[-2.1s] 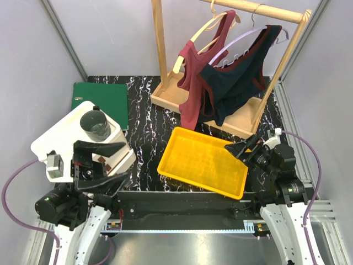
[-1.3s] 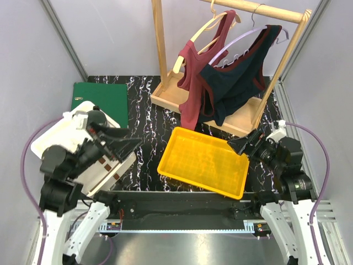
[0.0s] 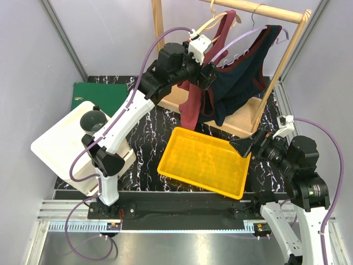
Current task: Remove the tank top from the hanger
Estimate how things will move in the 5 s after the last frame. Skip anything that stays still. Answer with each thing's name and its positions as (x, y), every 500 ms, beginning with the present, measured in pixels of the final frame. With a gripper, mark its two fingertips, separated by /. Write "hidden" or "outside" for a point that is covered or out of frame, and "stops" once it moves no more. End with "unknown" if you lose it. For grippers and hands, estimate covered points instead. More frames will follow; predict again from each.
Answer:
navy tank top: (236, 82) (236, 82) (238, 83) (233, 82) (224, 82) (203, 105) (195, 131) (191, 141) (191, 144) (192, 143) (194, 140)
lilac plastic hanger: (249, 43) (249, 43) (251, 44) (244, 41) (230, 40) (206, 70) (198, 104) (191, 116) (187, 124) (190, 125) (197, 124)
robot's left gripper: (198, 63)/(214, 76) (205, 68)/(215, 76) (215, 71)/(216, 73) (211, 62)/(213, 63) (198, 68)/(200, 69) (168, 105)/(169, 106) (169, 126)/(170, 127) (164, 140)/(165, 141) (162, 147)/(163, 149) (164, 146)/(165, 147) (156, 134)/(163, 145)
robot's right gripper: (231, 141)/(245, 144) (232, 142)/(246, 143) (233, 142)/(247, 143) (235, 142)/(249, 143) (237, 144)/(251, 144) (234, 136)/(250, 133) (193, 138)/(210, 128) (190, 106)/(212, 101) (188, 98)/(197, 97) (200, 101)/(200, 101) (210, 98)/(210, 98)

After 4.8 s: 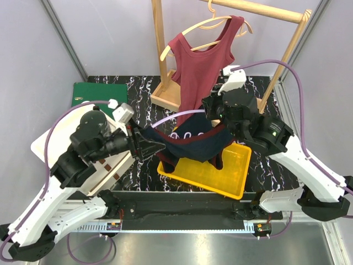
navy tank top: (192, 141) (197, 139) (202, 140) (202, 141) (196, 140) (191, 137) (200, 130) (207, 140) (206, 154) (205, 161) (205, 161)
lilac plastic hanger: (194, 125) (203, 122) (213, 125) (205, 117) (200, 111) (254, 120) (254, 120) (254, 122) (253, 133) (245, 147) (242, 167)
robot's left gripper: (160, 136)/(165, 144) (161, 137)/(165, 142) (156, 133)/(156, 133) (166, 132)/(166, 132) (180, 122)/(180, 122) (185, 83)/(185, 83) (206, 78)/(206, 78) (219, 82)/(219, 82) (208, 154)/(208, 154) (189, 149)/(204, 159) (176, 143)/(189, 155)
robot's right gripper: (206, 99)/(206, 99) (219, 96)/(220, 96) (238, 104)/(239, 105) (235, 100)/(235, 100) (219, 80)/(219, 80) (298, 98)/(298, 98) (284, 99)/(284, 99) (289, 98)/(289, 98) (292, 109)/(292, 109) (271, 123)/(271, 123) (262, 140)/(263, 140)

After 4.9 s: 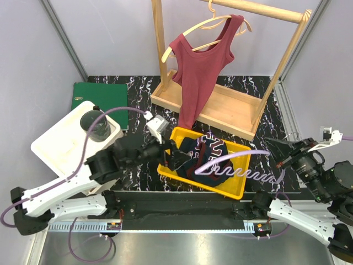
lilac plastic hanger: (245, 165) (223, 175) (209, 180) (206, 177) (202, 169) (192, 144) (182, 121) (183, 122) (191, 125) (217, 98) (239, 59)
robot's left gripper: (176, 145)/(190, 156) (178, 149)/(181, 168) (178, 161)/(183, 178) (199, 170)/(201, 177) (195, 163)/(196, 164) (174, 133)/(175, 133) (172, 128)/(173, 128) (169, 126)/(170, 126) (158, 133)/(170, 134) (148, 140)/(158, 147) (151, 146)/(160, 154)
robot's right gripper: (265, 138)/(265, 138) (213, 151)/(214, 150) (205, 150)/(205, 149) (199, 150)/(200, 150) (200, 147)/(217, 137) (191, 151)/(206, 142) (167, 169)/(174, 159) (165, 165)/(166, 164) (180, 170)/(180, 170) (195, 132)/(195, 132) (207, 76)/(207, 76)

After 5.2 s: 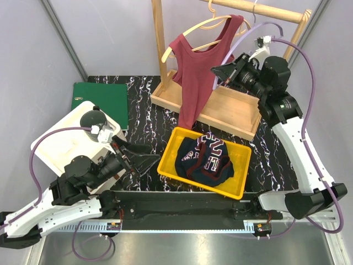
lilac plastic hanger: (248, 47) (258, 52) (264, 54) (270, 56) (264, 54) (267, 57) (270, 56) (268, 56) (269, 57) (265, 53) (264, 53)
maroon tank top: (201, 67) (201, 67) (201, 67) (201, 67) (201, 67) (201, 67) (201, 67) (203, 69) (205, 69) (196, 75) (196, 70)
cream hanger: (206, 32) (206, 32) (206, 32) (206, 32) (206, 32) (206, 32) (206, 32) (209, 32) (212, 31) (199, 36) (201, 29)
robot's left gripper: (151, 147)/(160, 155) (150, 147)/(159, 156) (151, 148)/(160, 157) (154, 144)/(166, 154) (151, 104)/(170, 113) (157, 51)/(180, 57) (165, 47)/(184, 52) (180, 50)/(187, 52) (188, 53)/(191, 54) (181, 49)/(185, 50) (184, 44)/(188, 44)
robot's right gripper: (213, 70)/(213, 70) (224, 69)/(224, 69) (232, 73)/(233, 75) (237, 89)/(248, 96) (237, 125)/(252, 131) (237, 142)/(250, 144) (243, 158)/(255, 156) (246, 158)/(260, 156) (245, 156)/(260, 155) (245, 156)/(259, 155) (242, 152)/(257, 151)

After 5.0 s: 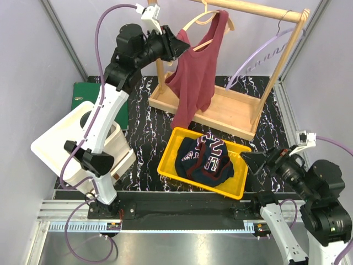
lilac plastic hanger: (264, 53) (264, 54) (265, 57) (271, 59) (274, 58) (273, 57) (275, 56) (269, 54) (272, 56) (274, 57) (269, 58)
maroon tank top: (196, 71) (189, 76) (178, 89) (173, 110) (173, 123) (173, 127) (175, 129) (172, 122) (173, 116) (174, 114) (176, 114)
cream hanger: (201, 30) (194, 34) (180, 49) (178, 76) (180, 95) (182, 103) (184, 108) (177, 102) (181, 94) (180, 91) (182, 90)
robot's left gripper: (184, 44)/(188, 44) (183, 43)/(186, 43) (157, 70)/(161, 71) (155, 98)/(158, 100) (154, 116)/(156, 118) (153, 123)/(156, 126) (155, 122)/(157, 124) (124, 106)/(138, 117) (131, 110)/(139, 116) (150, 99)/(162, 103) (148, 85)/(165, 86)
robot's right gripper: (242, 152)/(257, 151) (238, 145)/(253, 146) (228, 140)/(241, 139) (188, 146)/(200, 137) (173, 101)/(192, 91) (172, 83)/(186, 77) (185, 90)/(187, 89) (190, 79)/(194, 78) (199, 71)/(203, 70) stops

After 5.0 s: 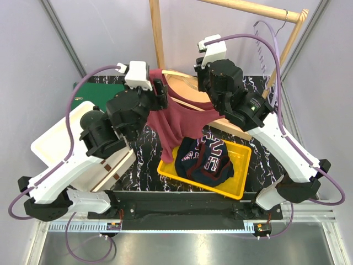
maroon tank top: (176, 114) (178, 116) (178, 115) (170, 120) (172, 129) (180, 131) (197, 133) (193, 133) (187, 140) (196, 150) (193, 160)
cream hanger: (183, 89) (183, 93) (192, 103) (197, 103) (193, 91) (213, 86) (265, 95) (257, 97) (253, 99) (254, 101) (250, 103)
robot's left gripper: (149, 85)/(165, 86) (154, 80)/(154, 80) (146, 78)/(146, 78) (134, 82)/(134, 82) (154, 94)/(154, 94) (182, 90)/(182, 90) (200, 83)/(200, 83) (197, 85)/(197, 85) (195, 88)/(195, 88) (213, 100)/(213, 100) (192, 151)/(192, 151)
robot's right gripper: (201, 70)/(204, 69) (201, 74)/(204, 73) (212, 88)/(215, 87) (226, 95)/(229, 95) (217, 84)/(219, 85) (237, 79)/(239, 80) (278, 88)/(280, 88) (274, 91)/(275, 91) (270, 92)/(271, 92) (273, 94)/(274, 94) (267, 95)/(268, 95)

